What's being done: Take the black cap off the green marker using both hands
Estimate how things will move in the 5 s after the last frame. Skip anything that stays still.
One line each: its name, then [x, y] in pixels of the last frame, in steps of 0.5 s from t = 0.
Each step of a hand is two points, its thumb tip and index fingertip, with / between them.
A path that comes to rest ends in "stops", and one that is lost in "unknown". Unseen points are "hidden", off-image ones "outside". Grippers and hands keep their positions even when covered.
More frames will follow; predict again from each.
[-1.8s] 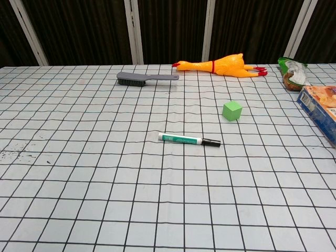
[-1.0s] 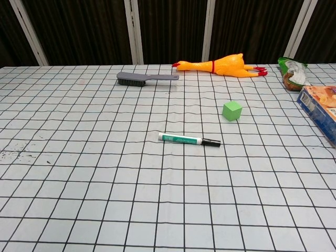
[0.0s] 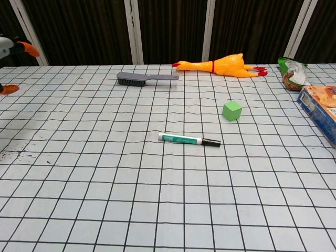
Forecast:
green and white marker: [181, 139] [181, 139] [181, 139] [181, 139] [181, 139] [181, 139] [181, 139] [182, 141] [178, 137] [161, 121] [143, 98]
black marker cap: [211, 143] [211, 143] [211, 143] [211, 143] [211, 143] [211, 143] [211, 143] [211, 145] [208, 142] [192, 123] [177, 98]
left robot hand: [17, 88]/[38, 55] [79, 90]/[95, 67] [135, 97]/[145, 82] [161, 121]/[169, 110] [174, 133]/[180, 123] [180, 143]/[185, 132] [179, 146]/[184, 136] [181, 146]/[185, 138] [178, 142]/[182, 134] [162, 126]/[165, 117] [145, 103]/[148, 94]

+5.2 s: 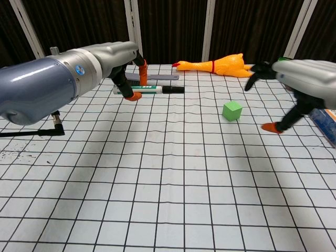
green and white marker: [139, 90] [145, 93] [148, 97] [149, 99] [150, 100] [148, 100] [146, 100] [144, 99] [126, 103] [123, 120] [123, 130]
black marker cap: [173, 90] [179, 93] [182, 97] [183, 99] [184, 99] [182, 99] [179, 98] [182, 98] [202, 103] [222, 122] [230, 131]
left robot hand: [140, 95]/[143, 86] [146, 98]/[149, 89] [150, 103]/[153, 93] [152, 104]/[154, 95] [152, 105]/[155, 95] [151, 105]/[153, 96] [148, 105]/[151, 96] [146, 105]/[148, 95] [125, 109]/[128, 99] [118, 111]/[128, 83] [63, 96]/[79, 55]
right robot hand: [263, 127]/[246, 89] [196, 116]/[187, 89] [182, 105]/[178, 82] [177, 106]/[176, 89] [176, 107]/[176, 91] [176, 106]/[178, 94] [179, 103]/[182, 94] [183, 103]/[186, 95] [203, 108]/[206, 100] [222, 122]/[221, 88] [264, 109]/[259, 64]

